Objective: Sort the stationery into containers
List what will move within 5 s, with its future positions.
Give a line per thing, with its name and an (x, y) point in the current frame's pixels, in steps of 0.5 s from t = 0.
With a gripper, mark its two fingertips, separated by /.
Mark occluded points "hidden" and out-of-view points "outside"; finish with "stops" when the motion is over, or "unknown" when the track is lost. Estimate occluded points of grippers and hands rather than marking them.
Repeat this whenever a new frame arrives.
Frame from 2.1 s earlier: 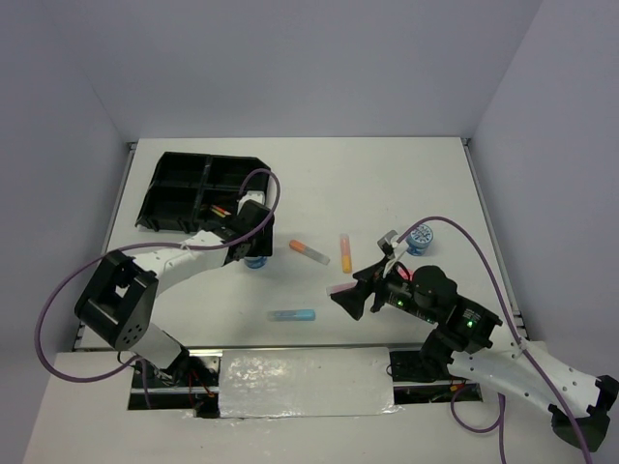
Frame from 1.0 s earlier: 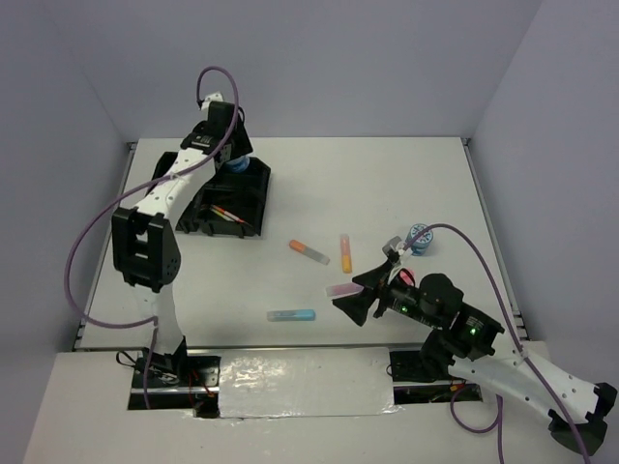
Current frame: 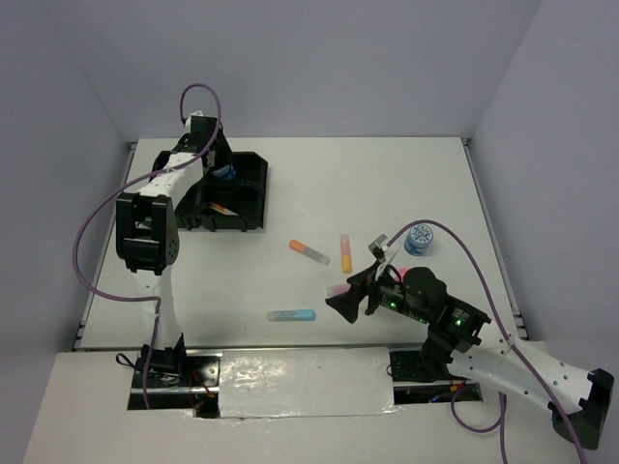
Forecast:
blue round jar: (419, 239) (419, 239) (419, 239) (419, 239) (419, 239) hidden hidden hidden (343, 149) (248, 155) (244, 161)
robot's left gripper: (207, 169)/(228, 159) (201, 167)/(228, 154) (304, 161)/(336, 164) (385, 200)/(407, 217) (415, 222)/(434, 245) (415, 221)/(434, 243) (415, 226)/(429, 243) (408, 224)/(424, 240) (327, 128)/(351, 131) (234, 148)/(256, 142) (232, 158)/(254, 152)
robot's right gripper: (326, 299)/(346, 279) (325, 298)/(345, 279) (365, 264)/(390, 262) (426, 256)/(446, 262) (424, 262)/(445, 264) (421, 266)/(442, 266) (418, 267)/(440, 267) (418, 267)/(440, 267) (403, 270)/(426, 268) (391, 269)/(414, 264) (389, 271)/(412, 265)

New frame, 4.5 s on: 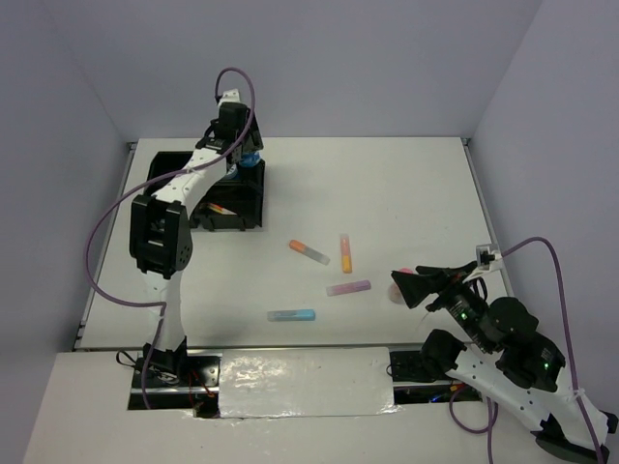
blue round jar: (249, 155) (245, 161) (241, 167) (237, 174) hidden (237, 174) stops
orange and grey highlighter: (309, 252) (309, 252) (309, 252) (309, 252) (309, 252) (309, 252) (309, 252) (278, 228) (228, 189) (179, 166) (177, 166)
robot's left gripper: (234, 145)/(257, 140) (233, 156)/(255, 151) (223, 161)/(245, 156) (219, 169)/(247, 161) (245, 155)/(276, 149) (274, 248)/(305, 239) (287, 251)/(313, 238) (296, 249)/(304, 245) (272, 217)/(281, 212) (160, 163)/(165, 155) (160, 156)/(165, 148)
robot's right gripper: (391, 269)/(415, 264) (389, 270)/(412, 265) (387, 272)/(410, 266) (385, 273)/(409, 267) (381, 272)/(405, 265) (379, 269)/(406, 265) (377, 275)/(402, 269) (379, 278)/(403, 270) (383, 279)/(405, 271) (375, 283)/(397, 274) (363, 282)/(386, 273)

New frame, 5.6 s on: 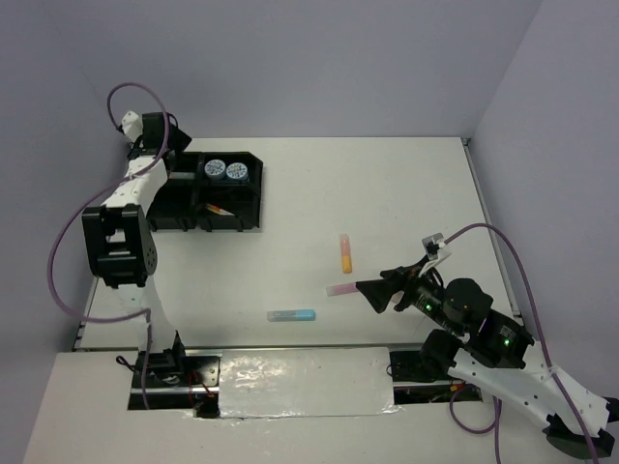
yellow-orange highlighter: (345, 253) (345, 253) (345, 253) (340, 253) (291, 220) (197, 161) (171, 163) (176, 165) hidden hidden hidden
robot's left gripper: (164, 164)/(182, 140) (309, 198)/(341, 197) (334, 241)/(364, 245) (333, 249)/(347, 251) (295, 221)/(302, 220) (174, 154)/(179, 149) (165, 154)/(168, 148) (165, 174)/(177, 149) (158, 171)/(171, 143) (216, 172)/(248, 164) (205, 237)/(239, 237)
robot's right gripper: (355, 281)/(379, 271) (394, 265)/(416, 258) (408, 261)/(435, 257) (406, 265)/(432, 259) (406, 266)/(432, 259) (399, 267)/(425, 259) (368, 267)/(396, 258) (344, 265)/(377, 260) (331, 257)/(365, 266) (325, 268)/(355, 284) (338, 281)/(365, 299)

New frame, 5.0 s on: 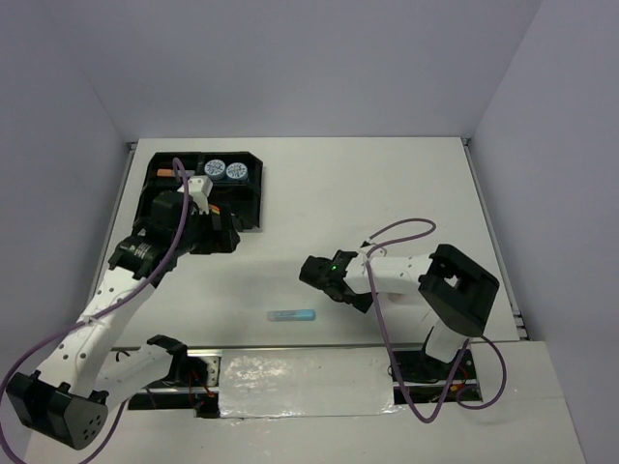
purple-pink highlighter: hidden hidden hidden (259, 278) (260, 262) (243, 233) (194, 181) (162, 163) (175, 176) hidden (177, 178)
robot's left gripper: (205, 237)/(239, 237) (205, 235)/(238, 236) (234, 253)/(259, 250) (245, 250)/(263, 245) (253, 252)/(264, 247) (253, 234)/(258, 231) (166, 161)/(170, 154) (151, 160)/(155, 152) (156, 167)/(168, 140) (277, 214)/(306, 218) (286, 296)/(310, 317)
robot's right gripper: (338, 281)/(365, 299) (345, 285)/(347, 287) (291, 290)/(299, 289) (261, 287)/(268, 283) (259, 268)/(267, 264) (254, 259)/(280, 247) (307, 260)/(332, 250) (314, 270)/(339, 259) (307, 279)/(331, 265) (353, 261)/(376, 252) (369, 273)/(390, 258)

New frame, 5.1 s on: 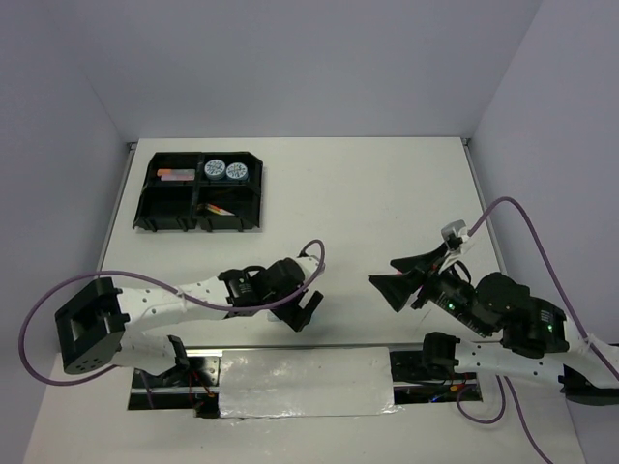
blue highlighter: (291, 315) (291, 315) (289, 315) (242, 244) (181, 158) (166, 142) (174, 159) (179, 173) stops
robot's left gripper: (285, 298)/(309, 319) (277, 301)/(301, 323) (294, 303)/(301, 309) (243, 184)/(252, 180) (168, 160)/(169, 152) (155, 140)/(156, 132) (159, 161)/(165, 135) (171, 145)/(186, 119) (318, 234)/(344, 249) (366, 269)/(382, 297) (393, 264)/(407, 293)
robot's right gripper: (366, 274)/(387, 260) (361, 280)/(382, 262) (367, 281)/(386, 263) (362, 279)/(382, 262) (342, 285)/(363, 266) (322, 290)/(343, 267) (320, 290)/(341, 266) (339, 269)/(364, 255) (411, 242)/(438, 243) (421, 244)/(449, 245) (419, 249)/(447, 245)

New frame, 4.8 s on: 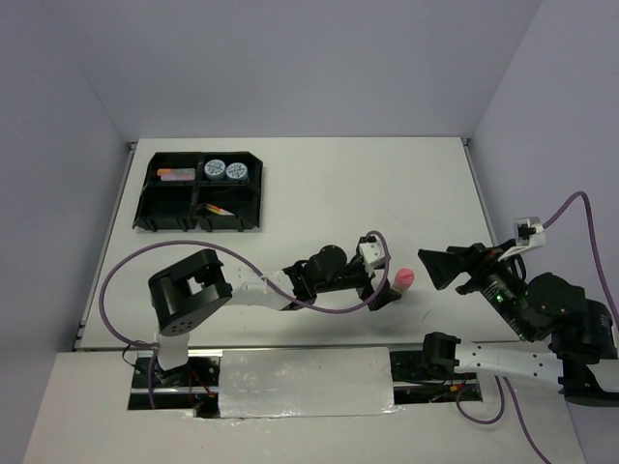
pink-capped bottle: (400, 285) (401, 285) (400, 280) hidden hidden hidden hidden hidden hidden hidden (169, 197)
robot's left gripper: (387, 265)/(401, 295) (400, 266)/(413, 294) (405, 267)/(413, 283) (327, 212)/(343, 220) (147, 177)/(162, 163) (139, 179)/(152, 165) (148, 191)/(160, 178) (151, 193)/(163, 180) (147, 201)/(168, 178) (121, 168)/(145, 137) (119, 226)/(158, 209)
robot's right gripper: (417, 248)/(445, 245) (419, 249)/(446, 243) (412, 252)/(438, 244) (408, 251)/(435, 242) (339, 252)/(374, 237) (327, 252)/(359, 237) (327, 251)/(358, 237) (325, 253)/(356, 238) (323, 253)/(354, 238) (332, 244)/(365, 230) (415, 206)/(457, 202)

